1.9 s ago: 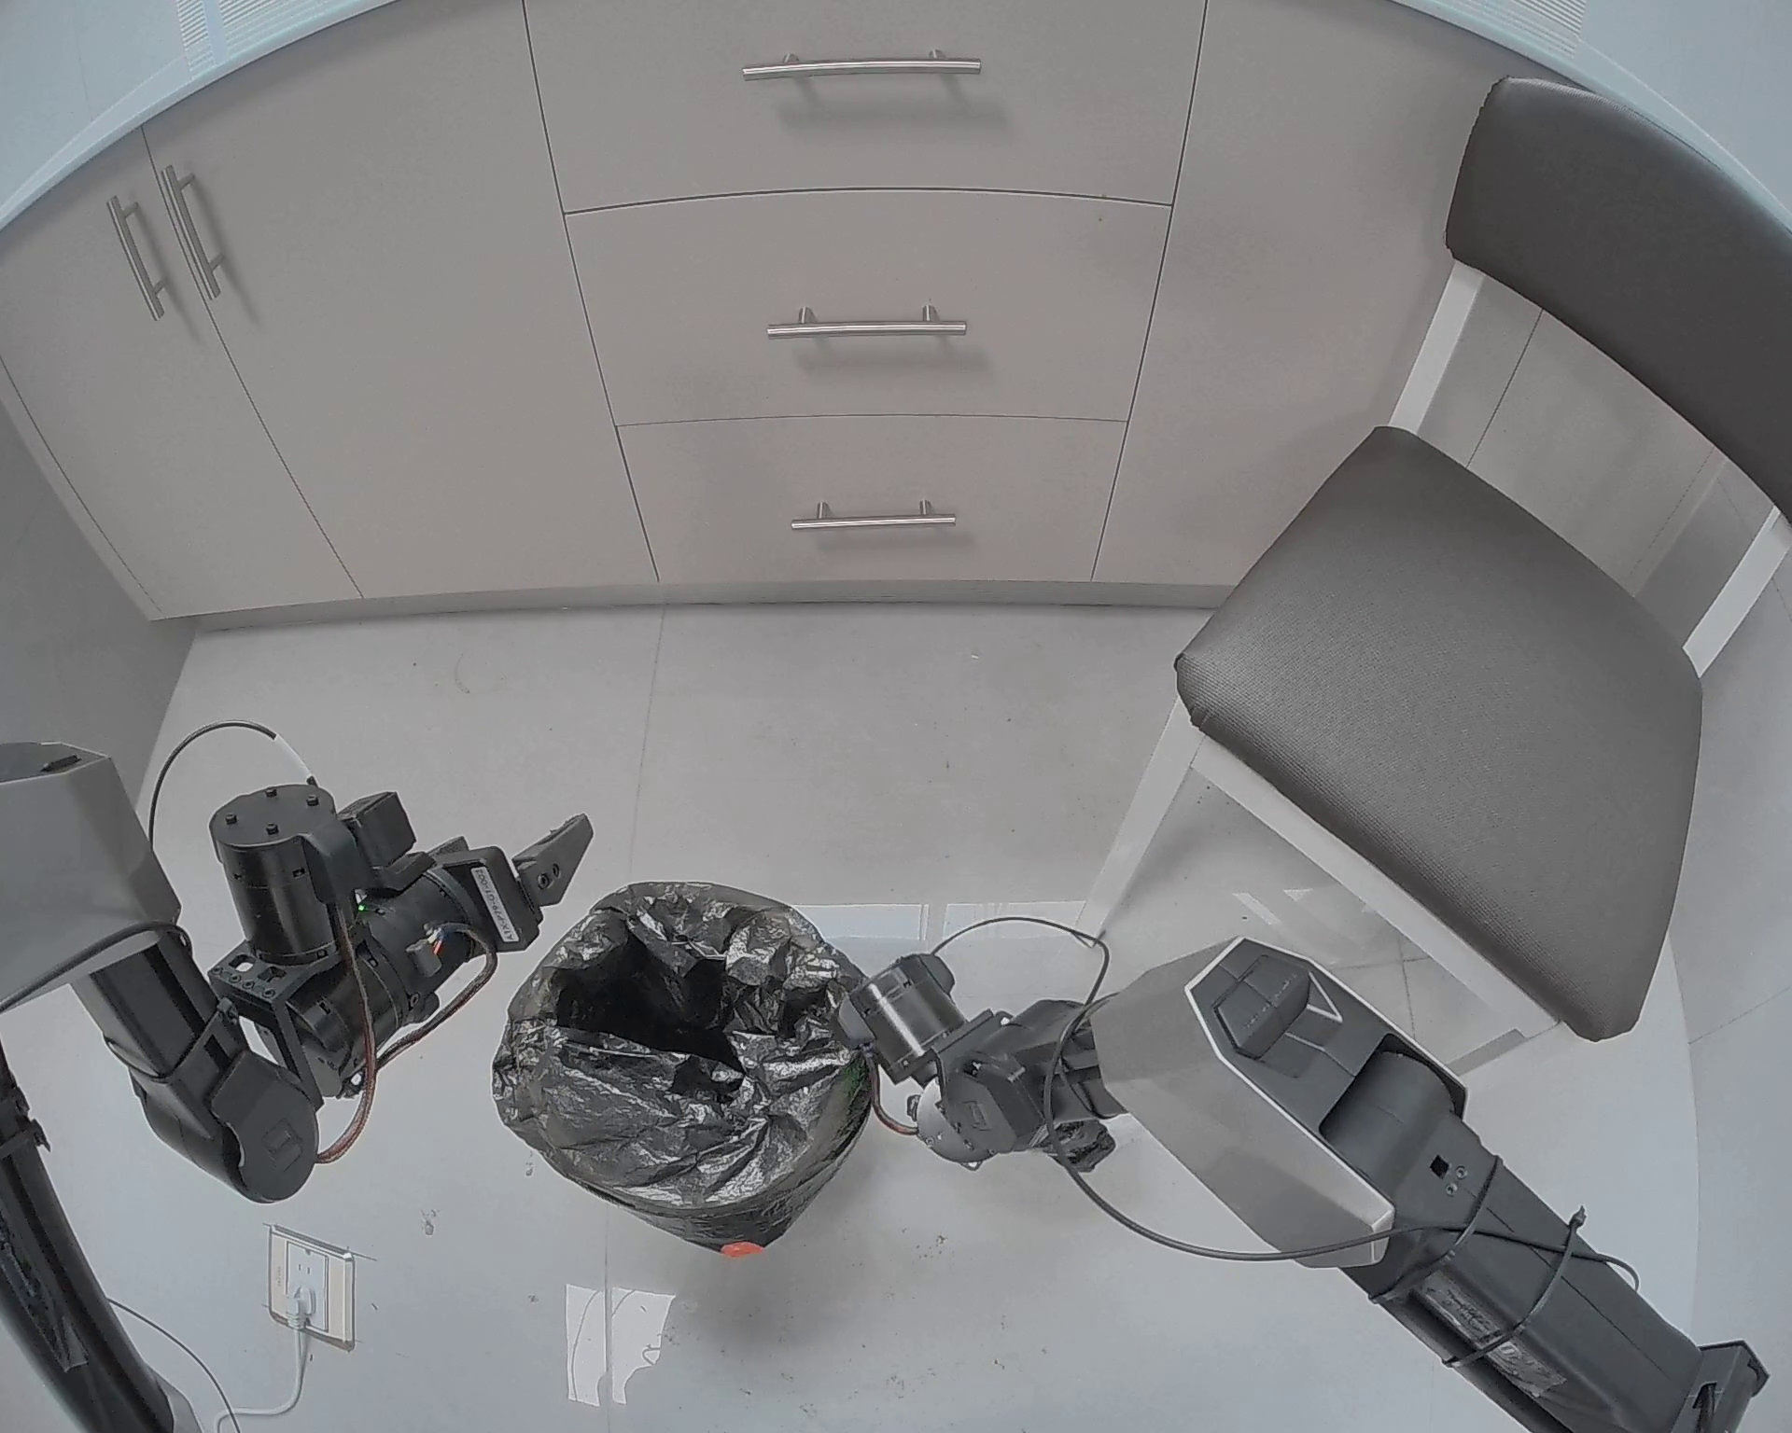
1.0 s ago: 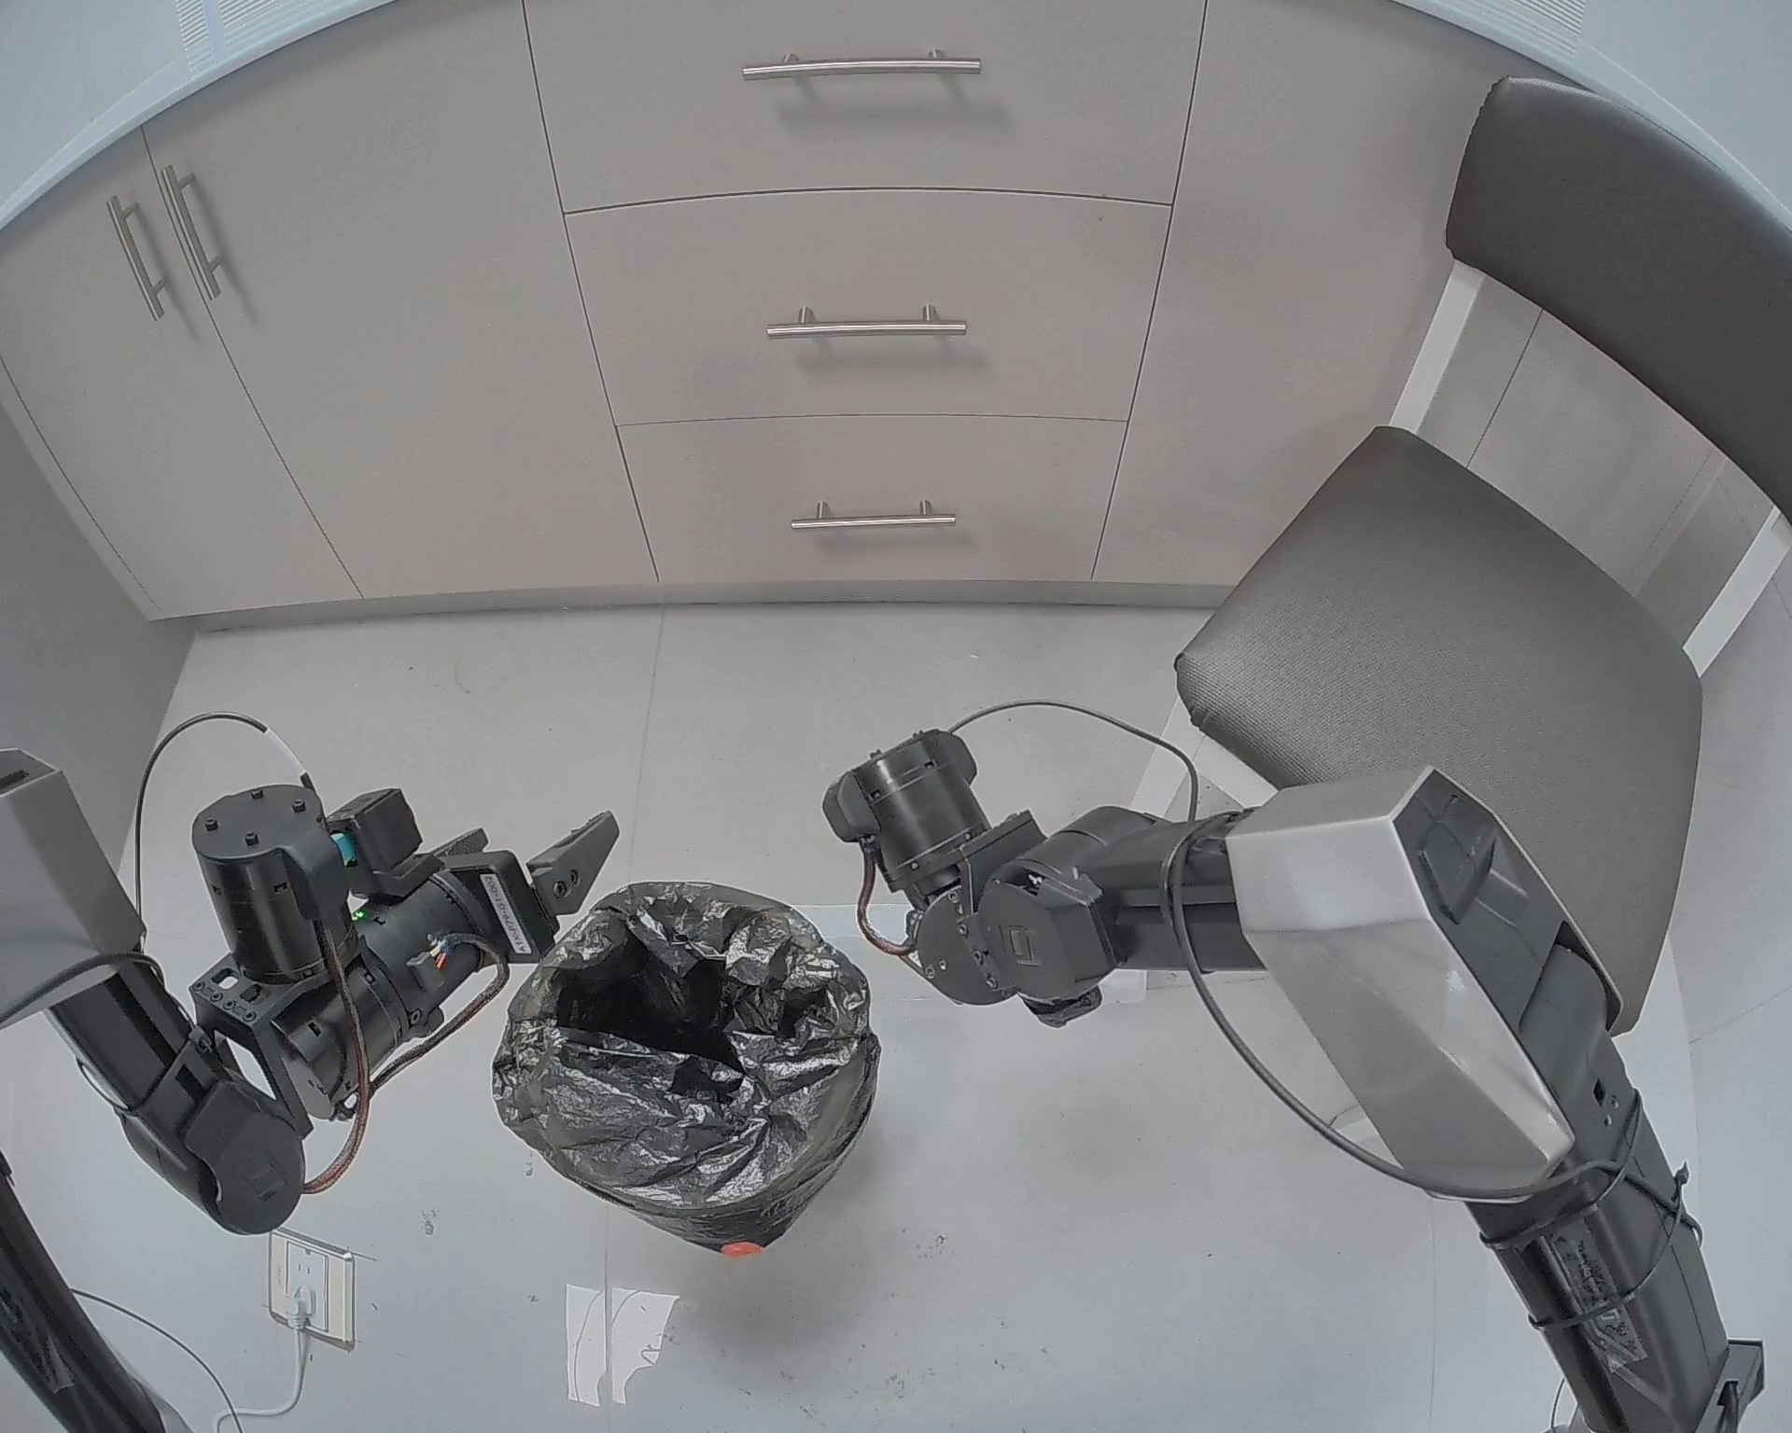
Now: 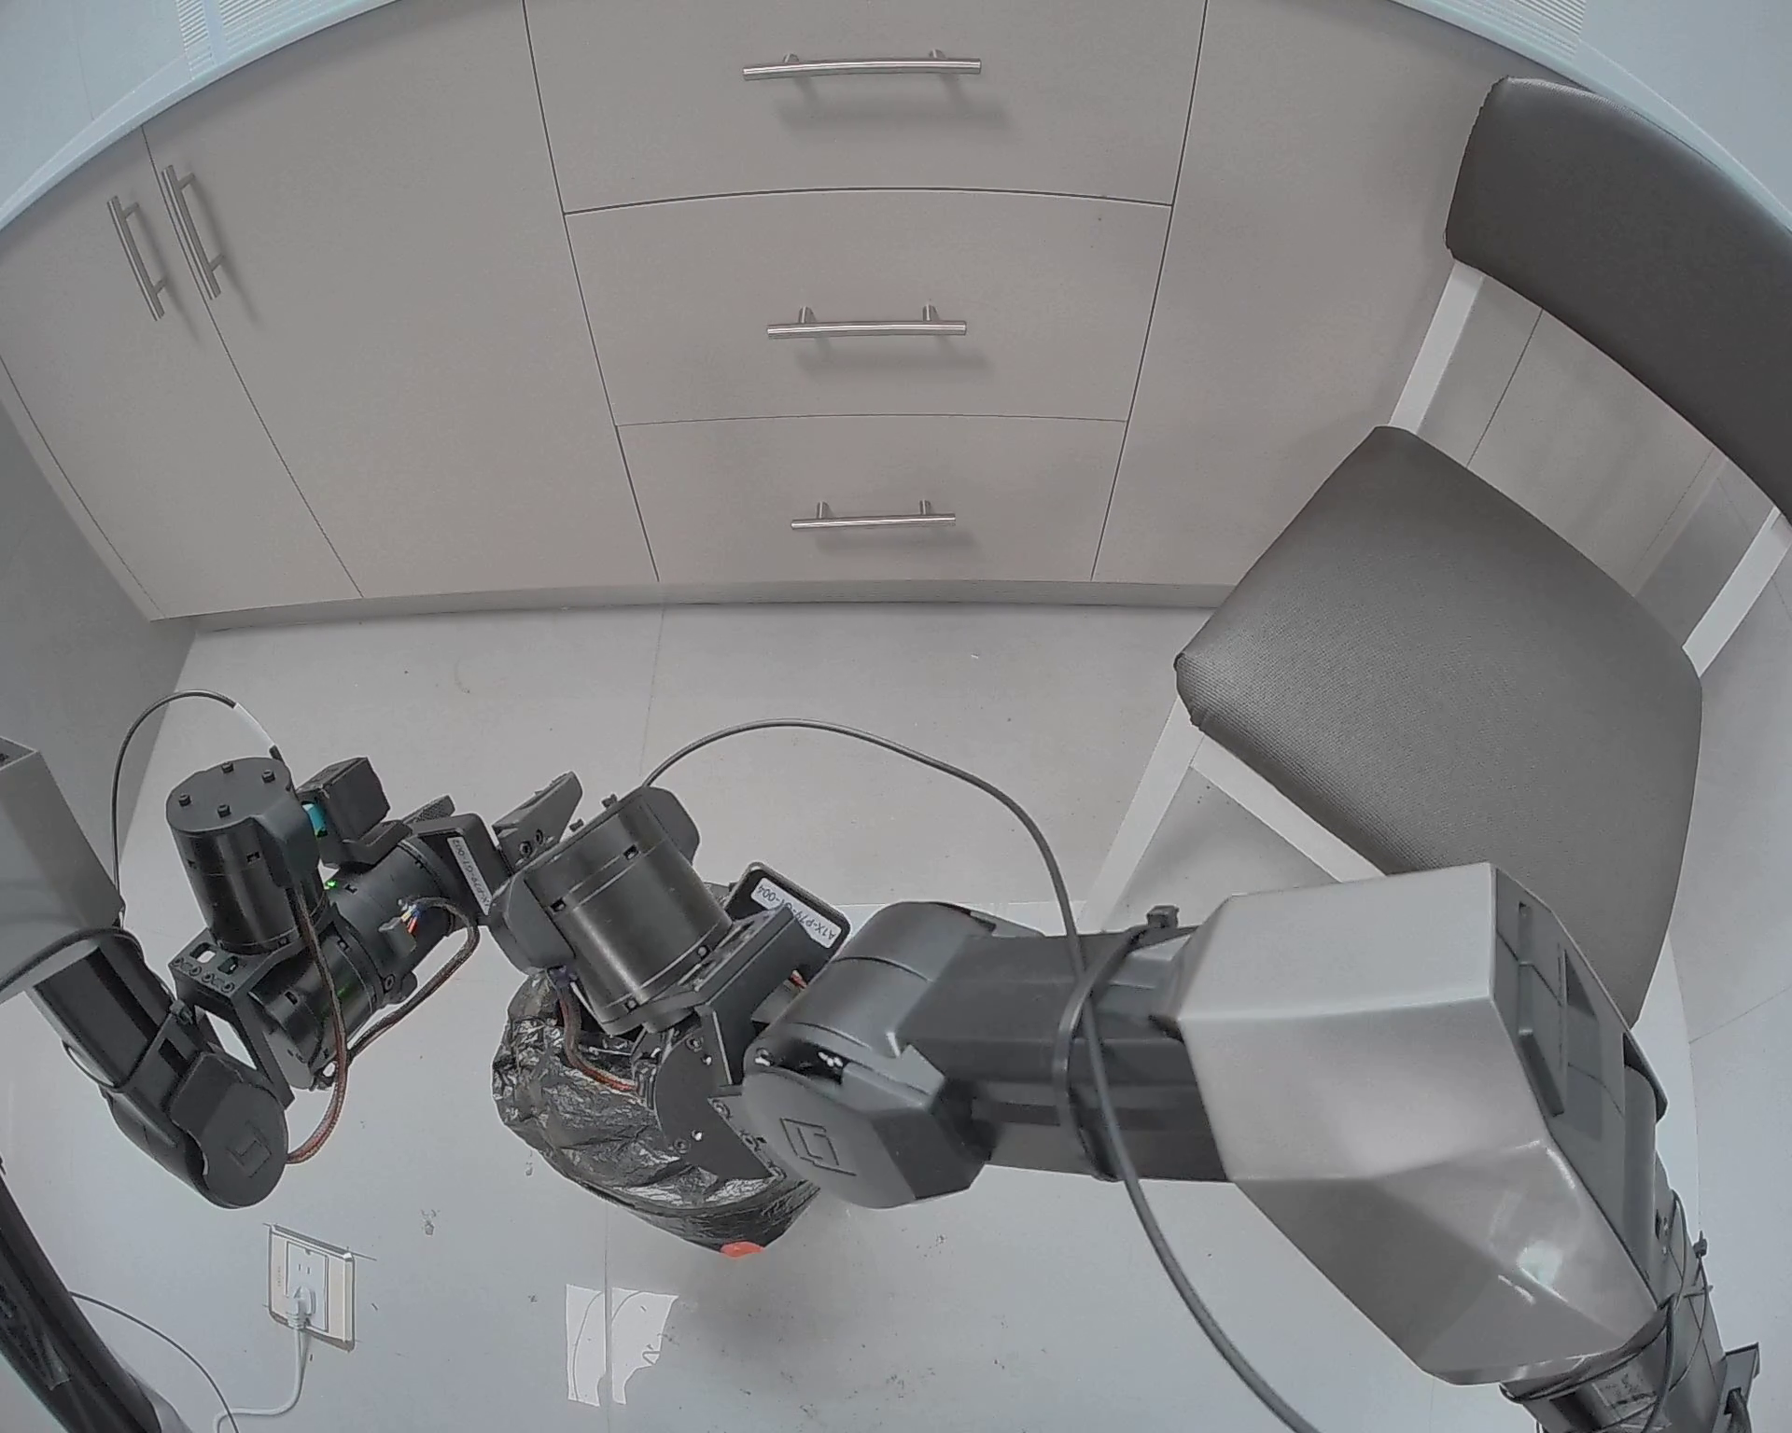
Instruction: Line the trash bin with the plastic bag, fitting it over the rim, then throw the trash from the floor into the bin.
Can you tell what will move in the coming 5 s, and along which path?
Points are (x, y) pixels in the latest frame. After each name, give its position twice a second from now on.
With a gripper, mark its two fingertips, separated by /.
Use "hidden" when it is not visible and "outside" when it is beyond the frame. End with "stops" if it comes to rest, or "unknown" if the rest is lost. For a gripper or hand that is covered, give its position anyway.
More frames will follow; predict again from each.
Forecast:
robot's left gripper: (452, 807)/(572, 785) (451, 808)/(572, 786) (453, 811)/(575, 790) (454, 811)/(575, 790) (455, 811)/(576, 790) (453, 811)/(575, 790) (492, 843)/(619, 833) (487, 840)/(630, 876) (553, 902)/(648, 952) (654, 915)/(660, 916) (703, 824)/(709, 823)
robot's right gripper: (721, 937)/(726, 930) (616, 995)/(621, 987) (594, 970)/(599, 963) (586, 948)/(591, 941) (576, 960)/(617, 908) (539, 972)/(655, 842) (690, 816)/(699, 807) (869, 641)/(875, 637) (896, 538)/(903, 534) (907, 492)/(915, 488) (907, 486)/(915, 482)

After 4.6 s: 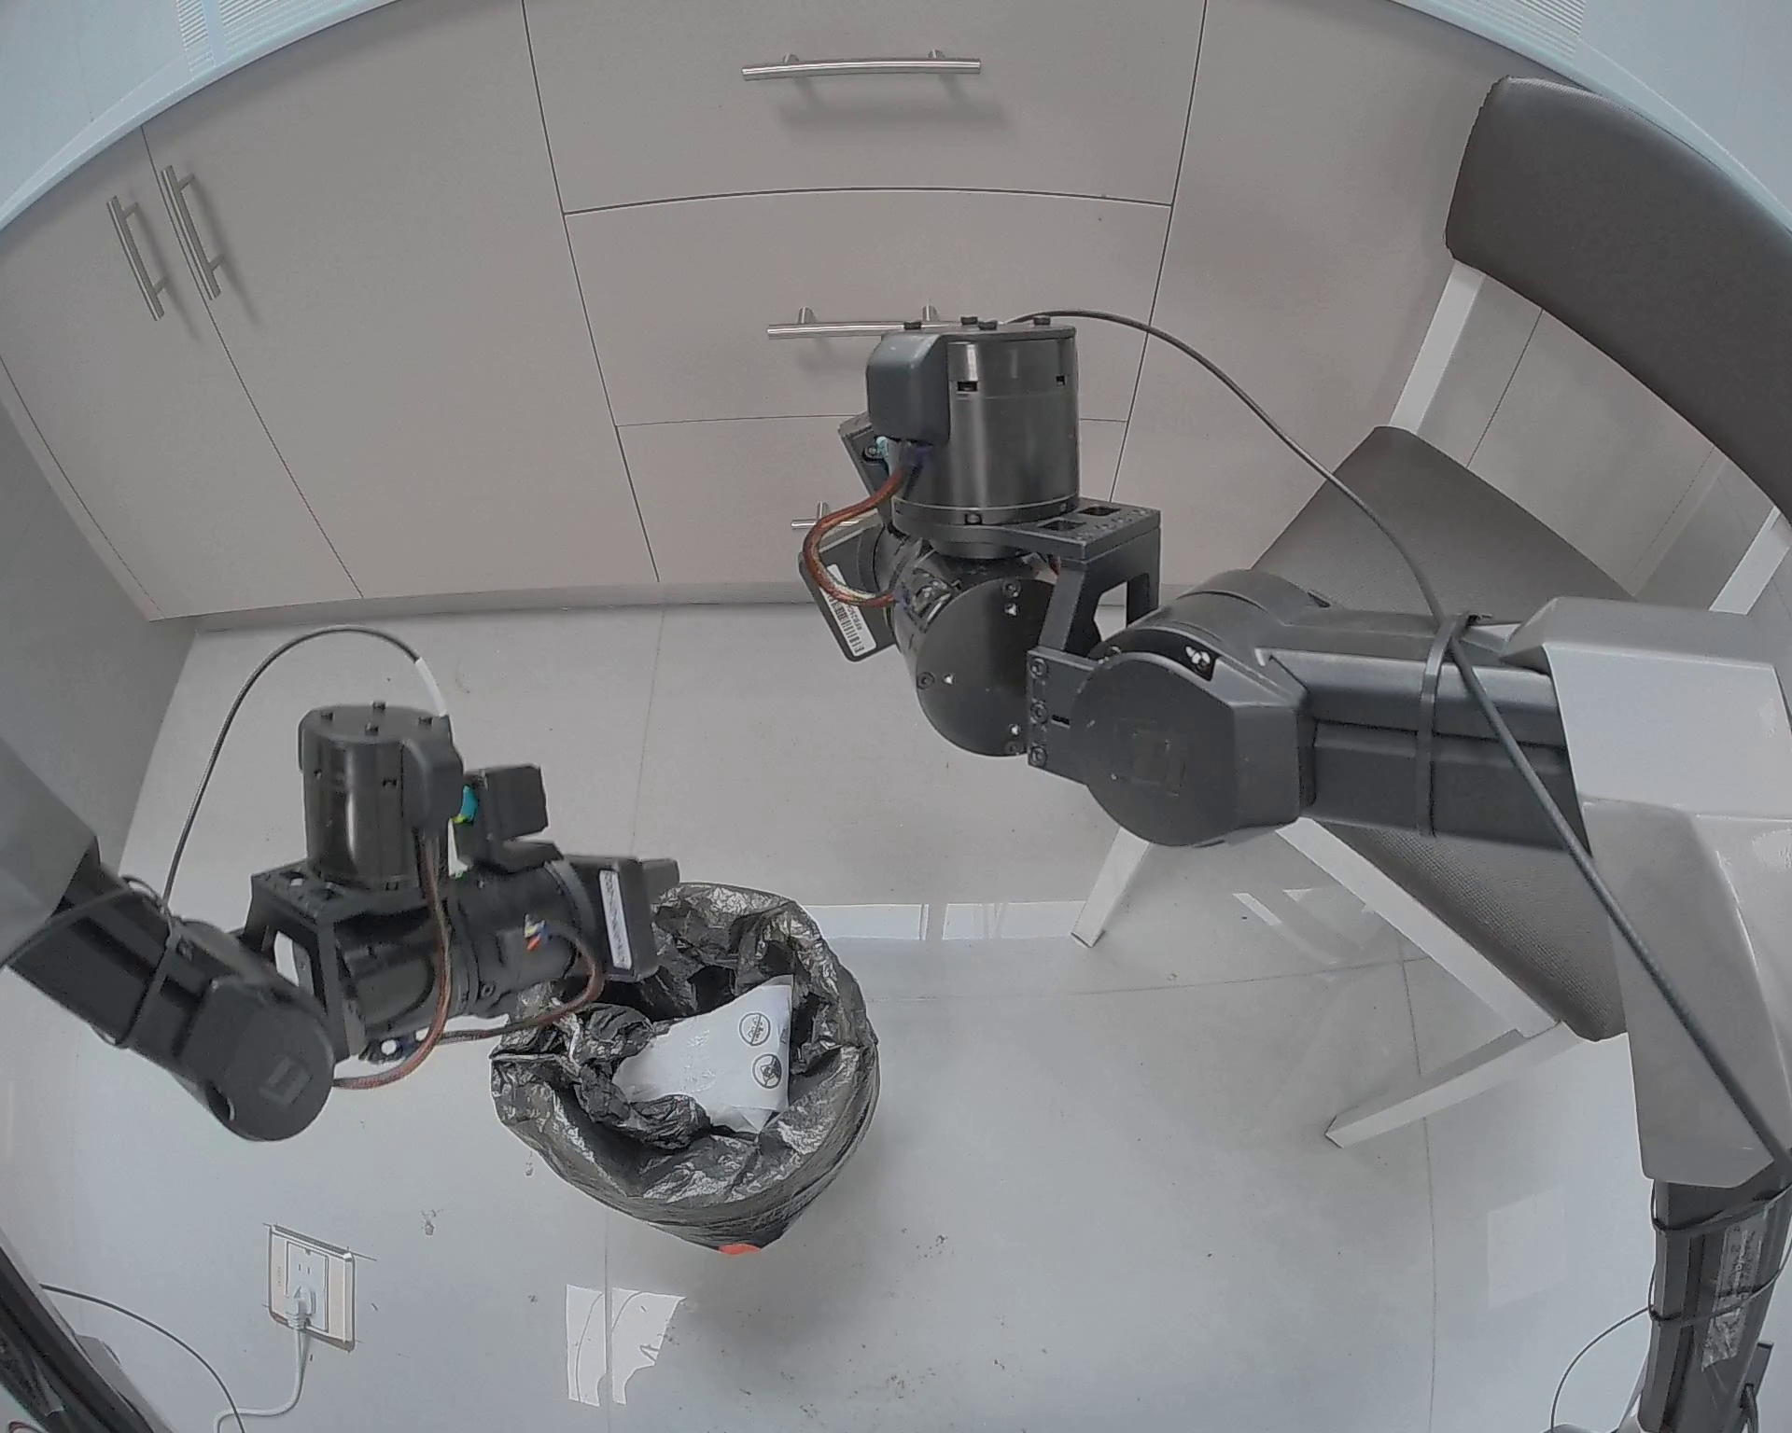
robot's left gripper: (670, 866)/(676, 866) (705, 822)/(711, 821) (732, 860)/(738, 859) (748, 968)/(753, 967) (754, 994)/(759, 993) (765, 1007)/(770, 1006) (761, 1005)/(766, 1004) (732, 990)/(738, 989) (705, 1014)/(711, 1014) stops
robot's right gripper: (908, 488)/(916, 485) (906, 488)/(914, 485) (911, 489)/(919, 486) (916, 492)/(923, 489) (913, 497)/(921, 494) (927, 502)/(935, 499) (929, 514)/(936, 511) (928, 516)/(936, 513) (925, 523)/(933, 520) (922, 534)/(929, 531) (934, 539)/(941, 536)

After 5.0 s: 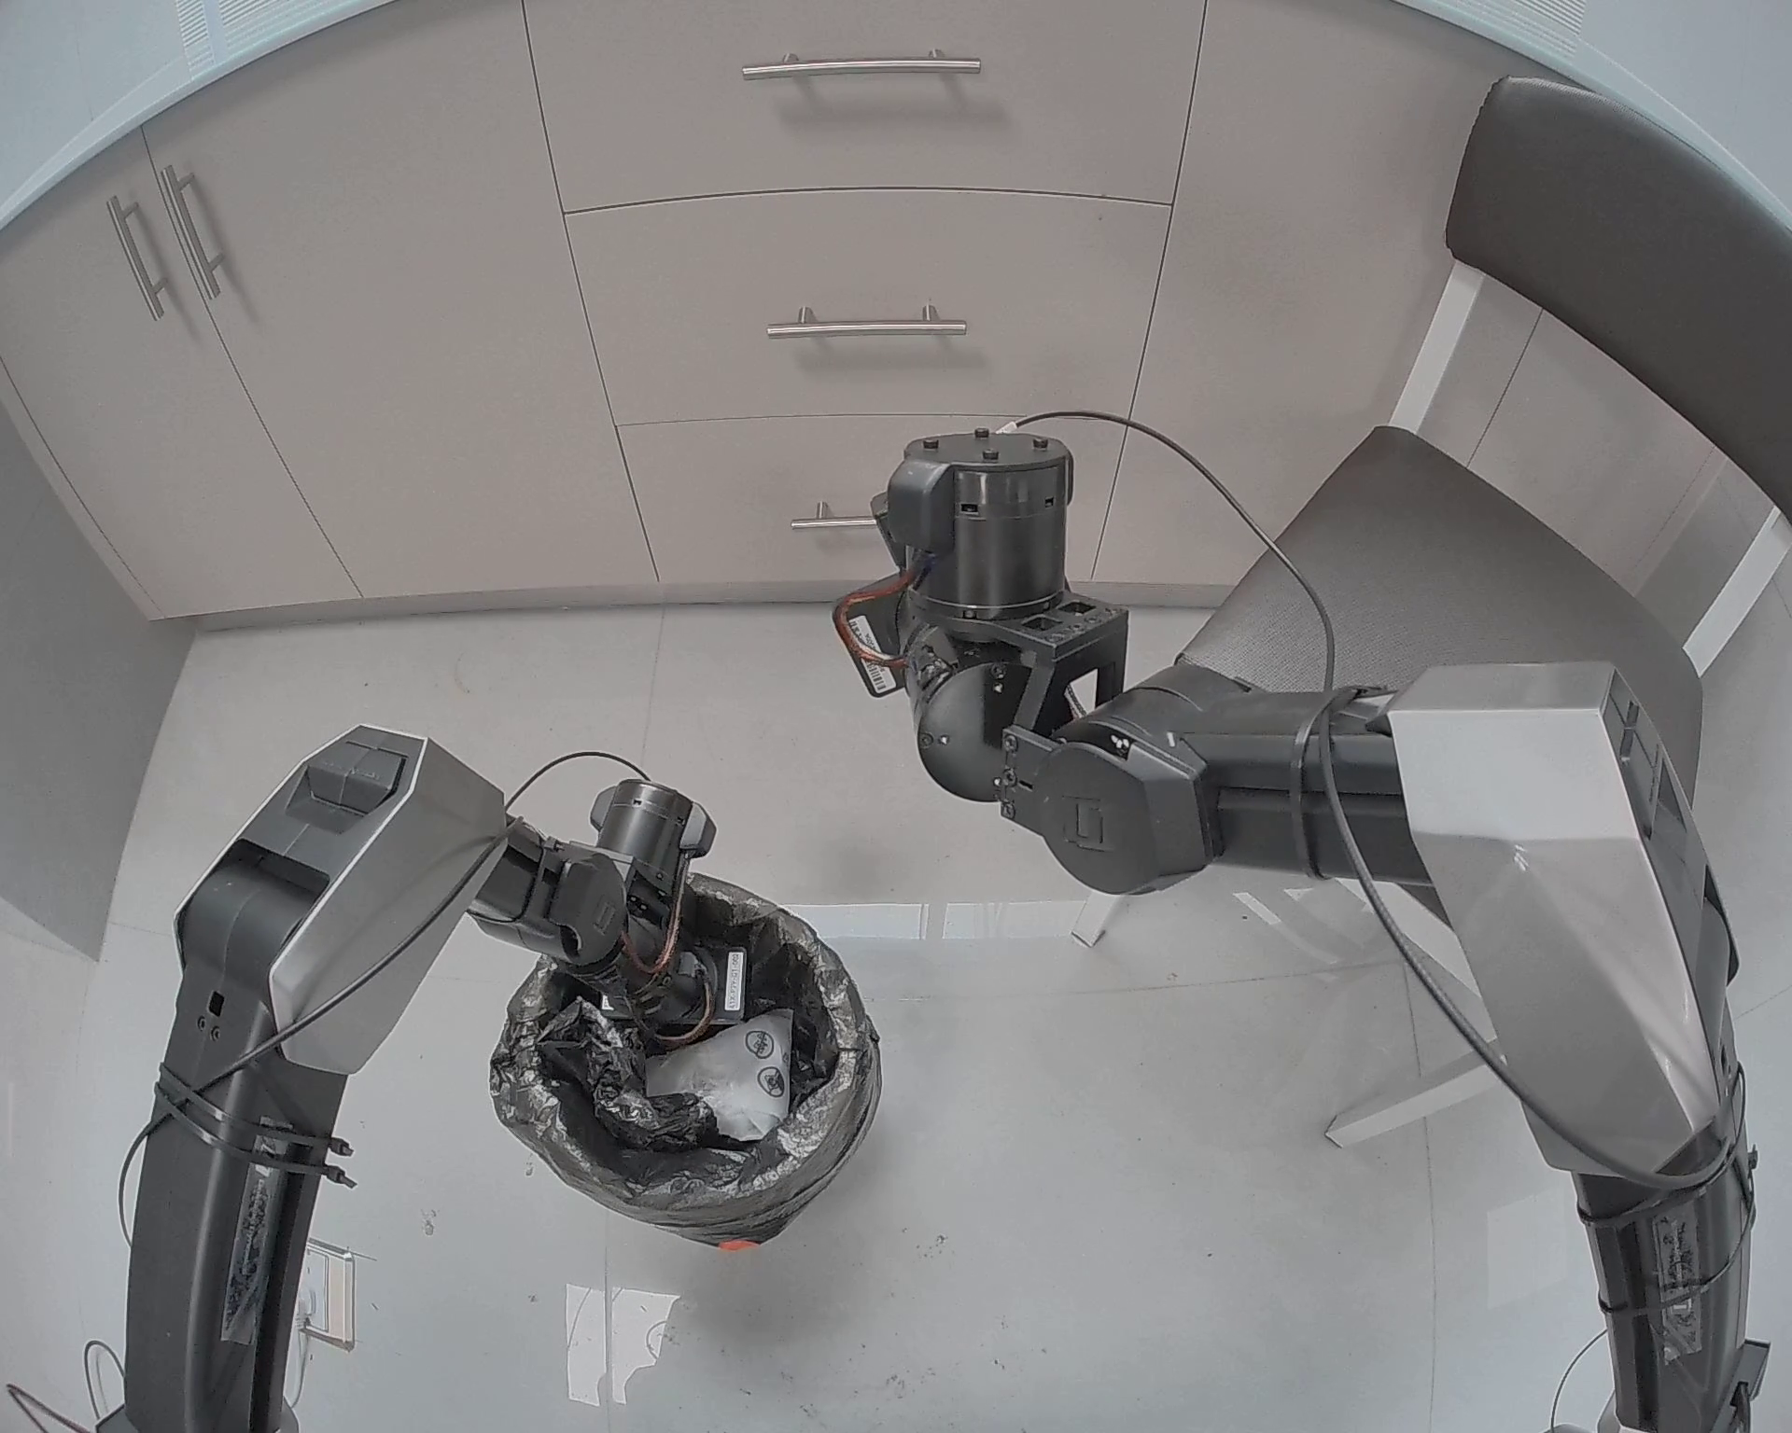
robot's left gripper: (719, 1012)/(724, 1012) (731, 1008)/(736, 1008) (730, 1020)/(735, 1020) (702, 1055)/(707, 1055) (700, 1065)/(705, 1066) (715, 1064)/(720, 1065) (721, 1080)/(726, 1081) (695, 1053)/(700, 1054) (611, 1013)/(618, 1015) (322, 756)/(329, 759) outside
robot's right gripper: (934, 539)/(941, 536) (946, 537)/(954, 534) (951, 536)/(958, 533) (939, 550)/(946, 547) (945, 550)/(952, 547) (950, 556)/(957, 553) (954, 555)/(961, 552) (952, 561)/(959, 558) (987, 547)/(994, 544) (1181, 389)/(1188, 385) (1723, 410)/(1727, 405)

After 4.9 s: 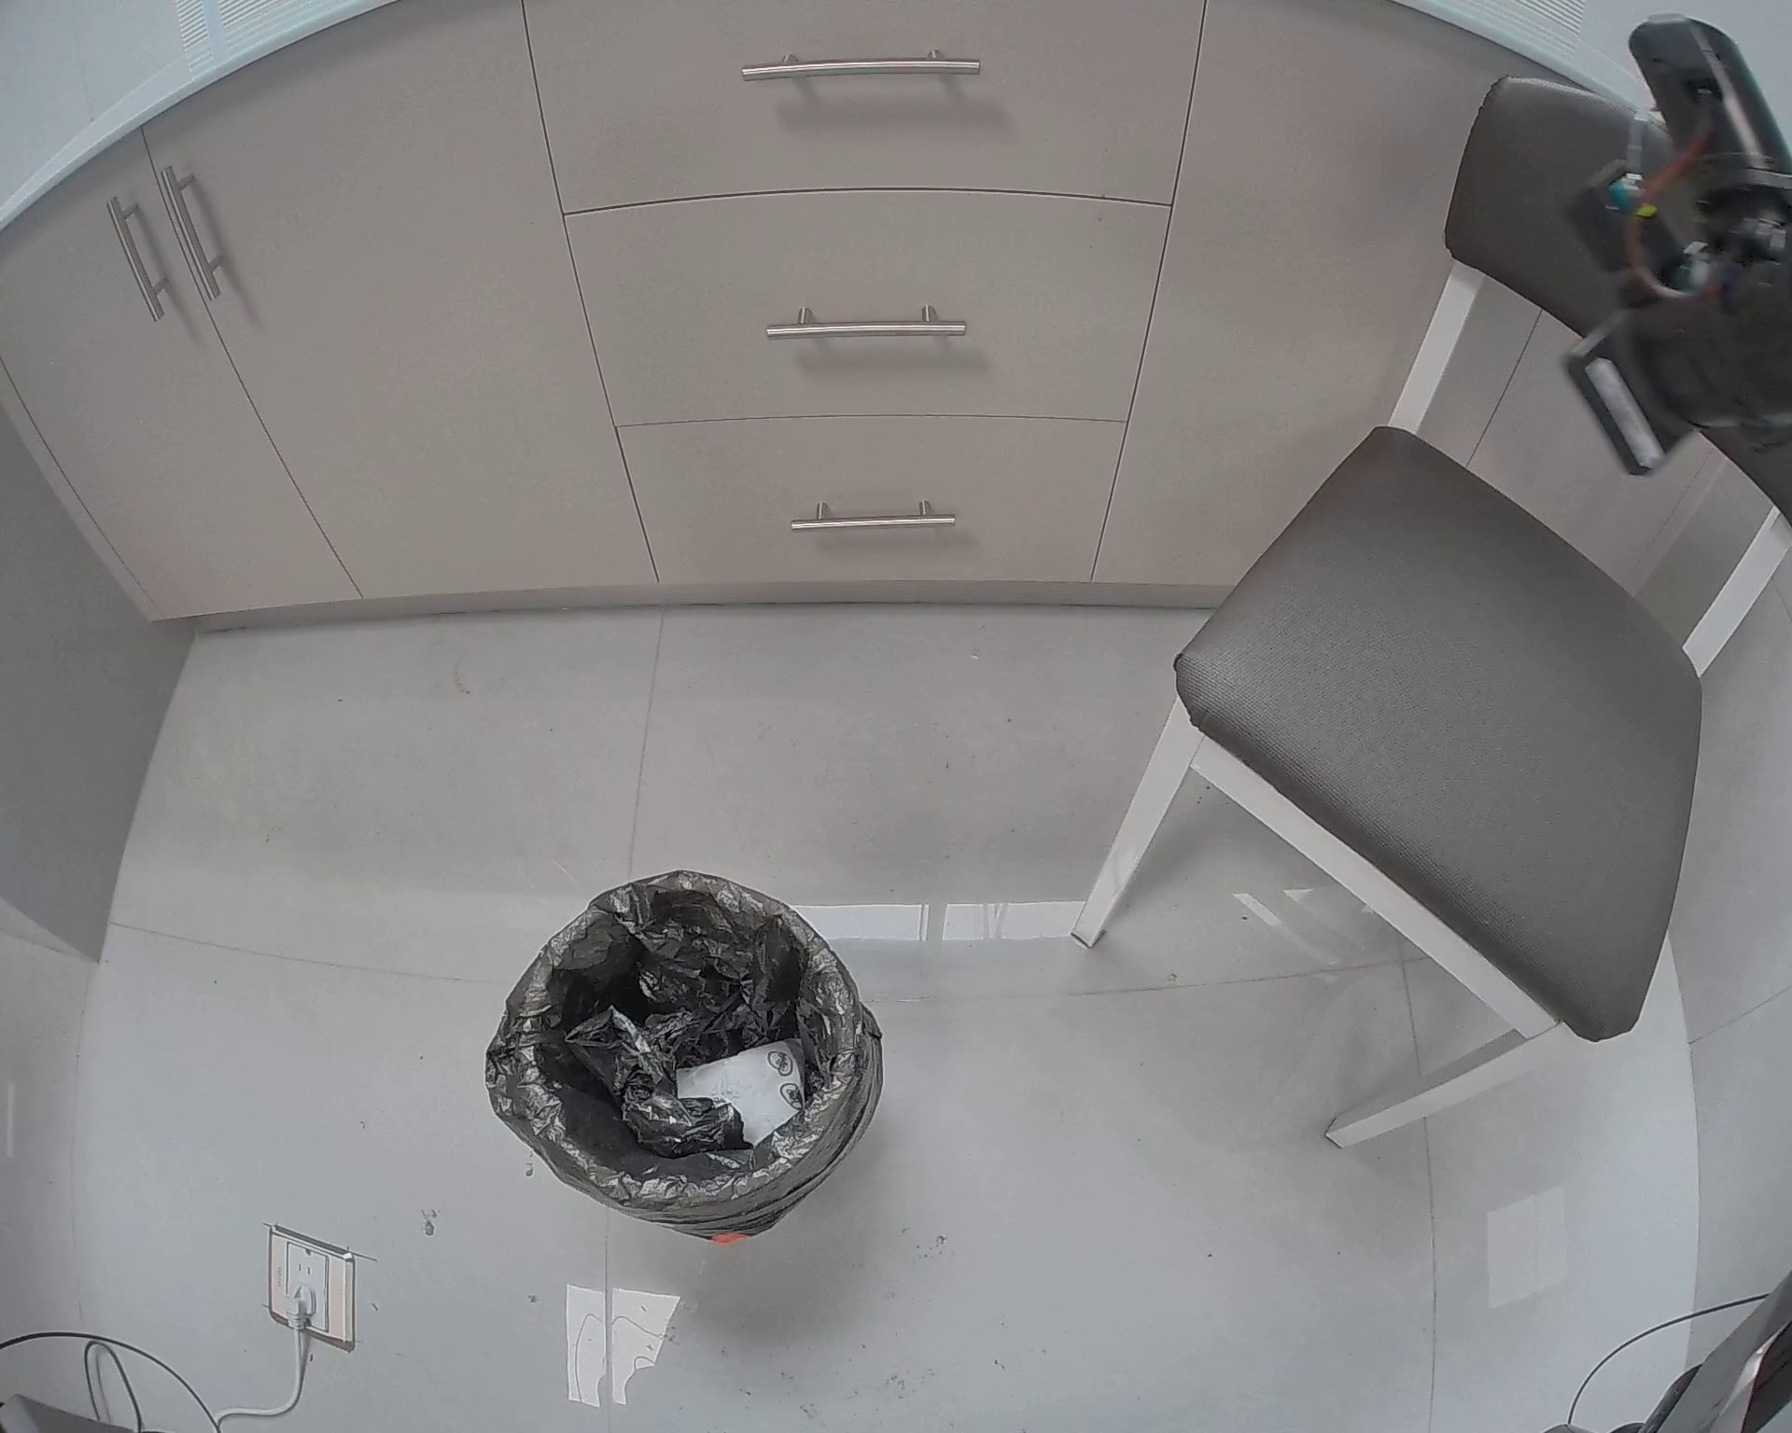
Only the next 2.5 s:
robot's left gripper: outside outside outside (22, 1202)/(27, 1205) (109, 1228)/(115, 1231) (147, 1242)/(153, 1246)
robot's right gripper: (1614, 357)/(1619, 353) outside outside outside outside (1726, 1182)/(1730, 1178)

